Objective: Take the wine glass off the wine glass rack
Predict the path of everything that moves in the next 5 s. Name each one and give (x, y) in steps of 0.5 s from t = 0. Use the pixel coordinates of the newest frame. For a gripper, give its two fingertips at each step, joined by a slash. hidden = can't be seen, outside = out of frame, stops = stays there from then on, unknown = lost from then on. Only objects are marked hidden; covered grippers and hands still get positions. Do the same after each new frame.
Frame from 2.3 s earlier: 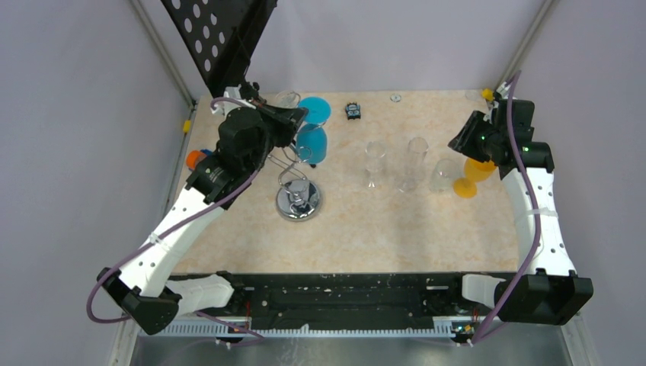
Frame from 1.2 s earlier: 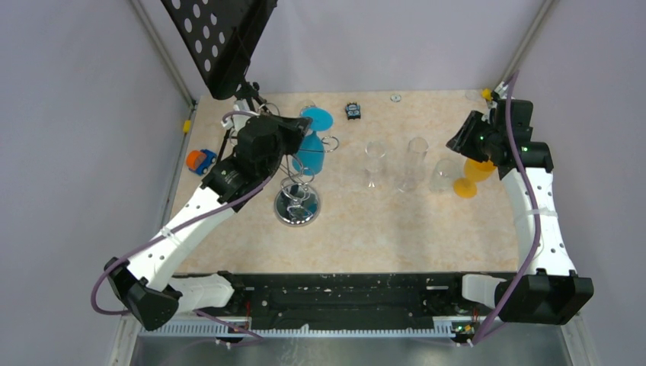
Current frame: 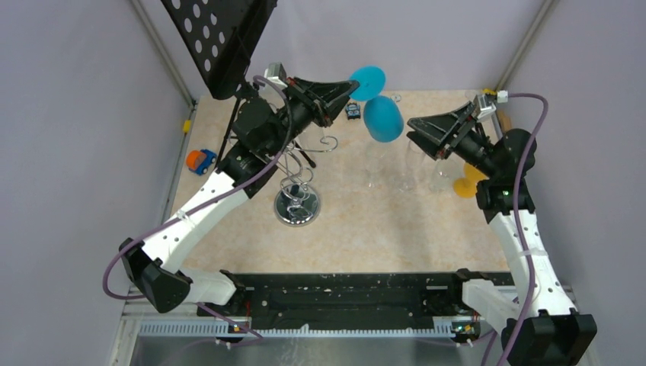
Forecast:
blue wine glass: (378, 107) (393, 97) (408, 88) (426, 92) (430, 123) (425, 172) (451, 201) (463, 208) (460, 209) stops
robot's left gripper: (357, 82)/(357, 82) (357, 65)/(357, 65) (363, 74)/(351, 59) (348, 105)/(349, 93) (326, 118)/(340, 112) (304, 111)/(324, 106) (302, 103)/(323, 97) (303, 107)/(324, 101) (299, 107)/(320, 101) (282, 108)/(303, 100) (284, 109)/(299, 104)
robot's right gripper: (409, 121)/(407, 132) (424, 108)/(415, 112) (435, 98)/(435, 98) (445, 84)/(445, 84) (445, 119)/(445, 119) (423, 166)/(423, 166) (445, 191)/(445, 191) (452, 195)/(452, 195) (446, 196)/(451, 197) (448, 182)/(453, 184) (447, 179)/(451, 180)

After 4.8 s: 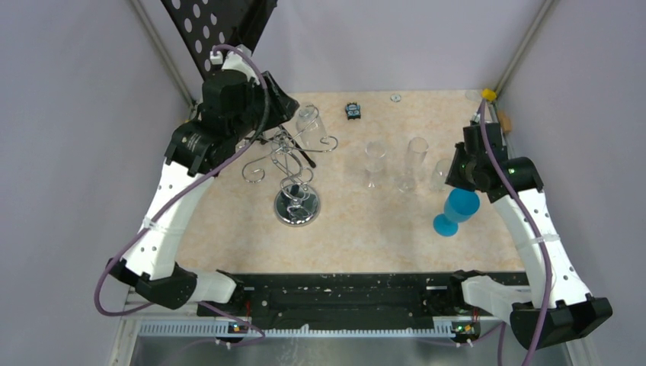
robot's left gripper: (282, 108)/(297, 103) (285, 113)/(301, 106) (295, 114)/(306, 108) (293, 111)/(303, 102) (296, 108)/(302, 102) (296, 108)/(303, 102) (300, 102)/(300, 102) (303, 103)/(303, 103) (309, 105)/(309, 105) (314, 105)/(314, 105) (315, 104)/(315, 104)
robot's right gripper: (448, 178)/(453, 180) (446, 178)/(450, 180) (445, 177)/(449, 178) (445, 177)/(448, 178) (445, 176)/(449, 177) (444, 174)/(448, 175) (444, 174)/(448, 175) (444, 173)/(448, 174) (443, 173)/(447, 173) (430, 166)/(435, 167) (361, 123)/(365, 133)

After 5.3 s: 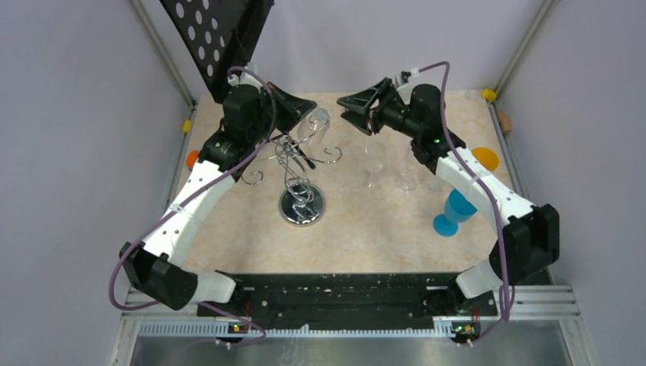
clear wine glass: (313, 128) (318, 126) (321, 125) (321, 127) (323, 130) (329, 130) (330, 131) (326, 132) (317, 132) (321, 119) (349, 87)
robot's left gripper: (315, 103)/(315, 103) (315, 103)/(315, 103) (313, 105)/(316, 100) (304, 111)/(314, 100) (301, 113)/(314, 105) (298, 112)/(314, 110) (294, 108)/(310, 108) (290, 109)/(307, 108) (285, 112)/(302, 112) (289, 113)/(308, 114) (297, 112)/(320, 110)
robot's right gripper: (338, 102)/(341, 114) (329, 107)/(329, 109) (328, 107)/(328, 107) (327, 112)/(327, 112) (328, 113)/(328, 113) (334, 114)/(334, 114) (334, 116)/(334, 116) (327, 123)/(327, 123) (313, 120)/(313, 120) (314, 104)/(314, 104) (356, 74)/(356, 74)

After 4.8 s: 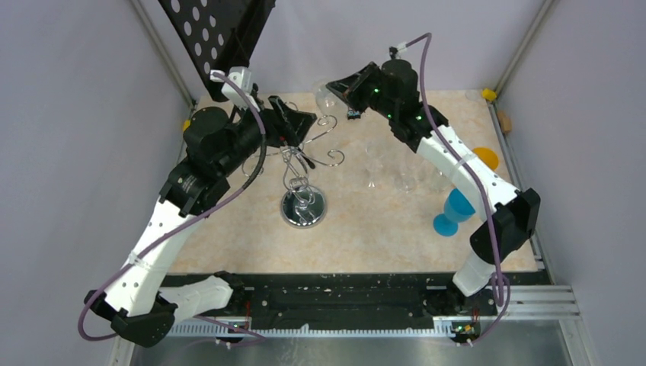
clear wine glass: (328, 99) (375, 73) (395, 78) (408, 84) (409, 88) (400, 93) (395, 103) (407, 166) (412, 208) (411, 216) (411, 216)
robot's left gripper: (289, 112)/(315, 114) (330, 105)/(343, 94) (378, 92)/(376, 78) (392, 93)/(389, 89) (392, 91)/(390, 90) (388, 90)/(388, 90) (397, 104)/(398, 104) (420, 172)/(420, 172) (419, 219)/(419, 219) (417, 232)/(418, 232) (413, 214)/(425, 224)
robot's right gripper: (330, 86)/(330, 86) (390, 58)/(390, 58) (428, 67)/(428, 67) (446, 77)/(446, 77) (449, 82)/(449, 82) (438, 87)/(431, 96) (464, 99)/(462, 114) (521, 100)/(525, 111) (545, 114)/(550, 124) (561, 119)/(565, 130) (554, 121)/(558, 132)

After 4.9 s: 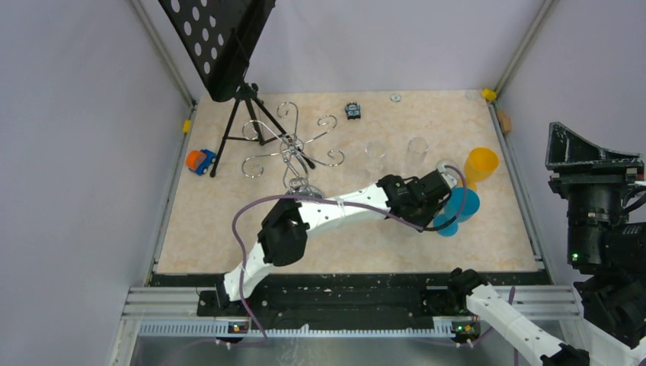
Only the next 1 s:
robot's left gripper: (414, 218)/(423, 226) (411, 183)/(437, 205) (333, 135)/(368, 155)
robot's right gripper: (555, 121)/(559, 132) (548, 122)/(552, 132) (529, 124)/(541, 137)

